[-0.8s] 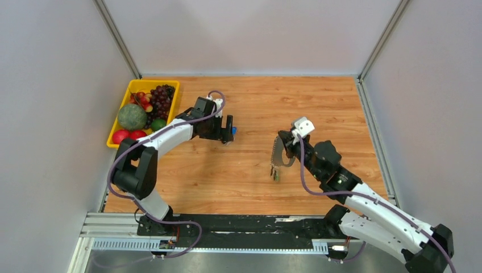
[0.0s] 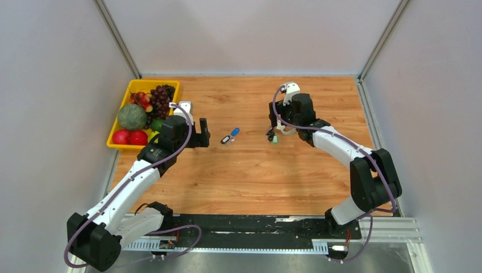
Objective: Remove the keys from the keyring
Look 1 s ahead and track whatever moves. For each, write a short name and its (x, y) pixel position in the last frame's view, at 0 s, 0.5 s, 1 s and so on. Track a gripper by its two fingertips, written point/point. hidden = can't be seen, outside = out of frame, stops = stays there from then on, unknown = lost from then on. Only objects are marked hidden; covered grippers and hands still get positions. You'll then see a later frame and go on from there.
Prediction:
robot's left gripper: (187, 133)/(208, 134) (182, 138)/(203, 137) (188, 151)/(207, 152)
robot's right gripper: (270, 116)/(288, 110) (290, 111)/(312, 111) (300, 139)/(321, 139)

